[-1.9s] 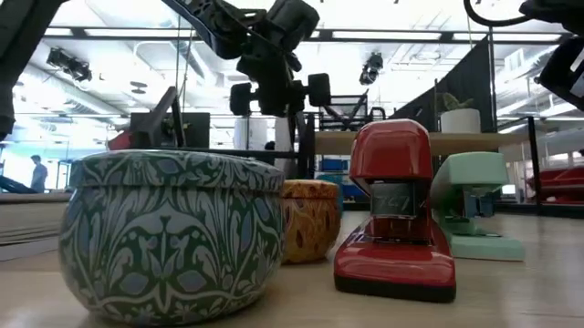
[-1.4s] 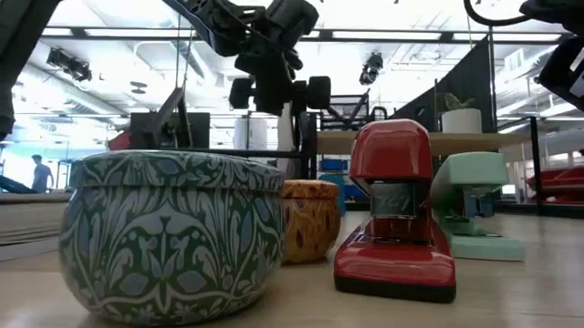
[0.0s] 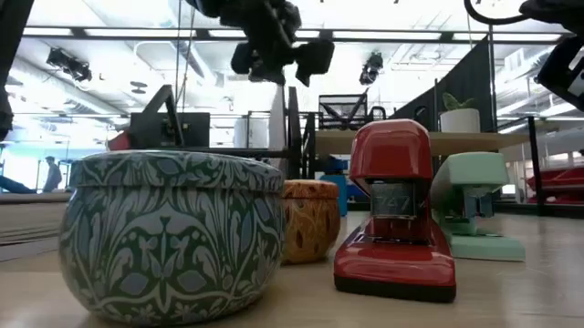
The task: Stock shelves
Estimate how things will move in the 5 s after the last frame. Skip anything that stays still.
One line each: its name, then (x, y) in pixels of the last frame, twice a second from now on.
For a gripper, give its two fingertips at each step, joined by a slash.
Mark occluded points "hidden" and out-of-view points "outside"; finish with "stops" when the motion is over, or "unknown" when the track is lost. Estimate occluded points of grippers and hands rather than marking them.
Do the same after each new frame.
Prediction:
green patterned tin: (172, 237) (172, 237) (172, 237) (172, 237) (172, 237) (220, 236) (249, 236) (273, 238) (306, 240) (397, 239) (461, 239)
red stapler: (394, 213) (394, 213) (394, 213) (394, 213) (394, 213) (398, 213) (401, 213) (420, 213) (438, 213) (450, 213) (456, 213)
dark Outsiders paperback: (32, 219) (32, 219) (32, 219) (32, 219) (32, 219) (58, 237) (73, 248) (88, 228) (102, 172) (128, 180) (137, 203)
thin blue book: (27, 249) (27, 249) (27, 249) (27, 249) (27, 249) hidden hidden hidden (55, 260) hidden hidden
left gripper: (282, 86)/(308, 87) (297, 15)/(323, 19) outside outside outside outside outside (46, 187)/(9, 282) (71, 139)/(38, 235) (78, 121)/(53, 239) (79, 116)/(61, 234)
right gripper: outside outside outside outside outside outside (266, 162)/(285, 176) (258, 211)/(281, 213) (254, 222)/(277, 222) stops

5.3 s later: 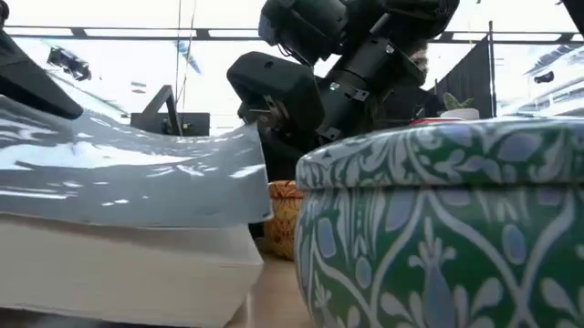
dark Outsiders paperback: (123, 214) (153, 111) (231, 32) (245, 67) (265, 103) (280, 132) (277, 133) (256, 149) (242, 163) (230, 175) (219, 187)
thin white book: hidden (275, 133) (275, 133) (277, 134) (285, 135) (291, 137) (293, 138) (287, 138) (271, 162) (252, 191) (233, 220)
left gripper: (82, 115)/(64, 210) (88, 74)/(73, 137) outside (236, 42)/(253, 40) (257, 78)/(272, 78) (274, 106)/(289, 106) (273, 97)/(291, 97) (284, 67)/(302, 67) (273, 44)/(288, 44) (257, 23)/(267, 23) (241, 3)/(246, 3)
right gripper: (255, 226)/(278, 226) (299, 120)/(314, 125) (342, 23)/(349, 29) outside outside outside outside outside outside outside outside

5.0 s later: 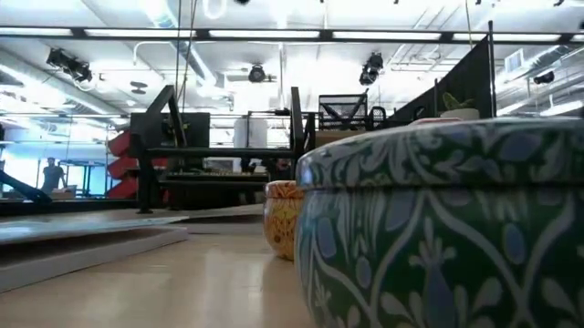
dark Outsiders paperback: (219, 187) (219, 187) (219, 187) (219, 187) (219, 187) (219, 187) (220, 187) (221, 187) (221, 187) (221, 187) (224, 170)
left gripper: (241, 3)/(246, 3) (246, 41)/(252, 39) (243, 109)/(247, 105) (233, 155)/(239, 152) (243, 171)/(249, 169) (240, 176)/(245, 174) (241, 176)/(246, 174) (239, 164)/(244, 162) (234, 152)/(239, 150) (231, 170)/(236, 168) (232, 162)/(239, 160)

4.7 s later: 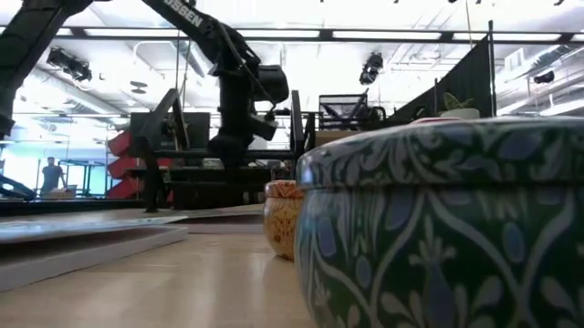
dark Outsiders paperback: (221, 187) (227, 159) (232, 131) (246, 132) (270, 140) (277, 148) (277, 151) (272, 148) (256, 153) (234, 166) (228, 179)
left gripper: (230, 177)/(235, 175) (234, 152)/(241, 150) (238, 128)/(247, 125) (249, 118)/(259, 115) (266, 114)/(275, 112) (271, 122)/(280, 122) (272, 126)/(281, 125) (267, 122)/(277, 122) (257, 114)/(272, 114) (244, 105)/(266, 104) (237, 115)/(247, 114)

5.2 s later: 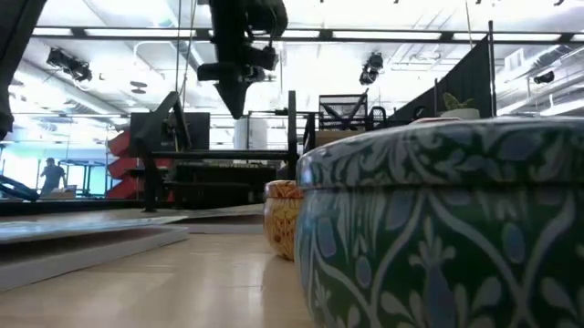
dark Outsiders paperback: (225, 184) (225, 184) (223, 182) (245, 140) (261, 84) (246, 89) (207, 177) (196, 210) (196, 210) (181, 211) (155, 200)
thin white book: (233, 220) (233, 220) (233, 220) (233, 220) (233, 220) (233, 221) (233, 225) (233, 227) (233, 227) (219, 228) (205, 229)
left gripper: (235, 119)/(239, 118) (226, 158)/(232, 155) (223, 167)/(229, 165) (227, 130)/(233, 128) (228, 59)/(234, 56) (182, 65)/(198, 62) (94, 165)/(111, 153) (79, 200)/(102, 183) (104, 217)/(130, 190) (105, 216)/(143, 196) (123, 214)/(173, 177)
right gripper: outside outside outside outside outside outside outside (323, 3)/(332, 5) (287, 173)/(301, 178) (265, 219)/(277, 220) (245, 217)/(257, 220)

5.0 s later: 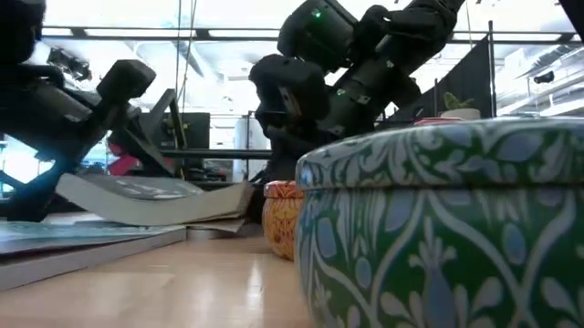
dark Outsiders paperback: (155, 200) (178, 161) (241, 47) (266, 93) (271, 141) (273, 148) (276, 149) (281, 148) stops
left gripper: (123, 214)/(173, 177) (168, 165)/(192, 147) (219, 38)/(236, 25) (254, 80)/(266, 78) (259, 125)/(272, 123) (261, 131)/(275, 130) (265, 133)/(278, 132) (273, 118)/(291, 122) (278, 119)/(295, 121) stops
right gripper: (245, 217)/(257, 220) (281, 195)/(292, 198) (379, 89)/(386, 95) (447, 4)/(454, 7) outside outside outside outside outside outside outside

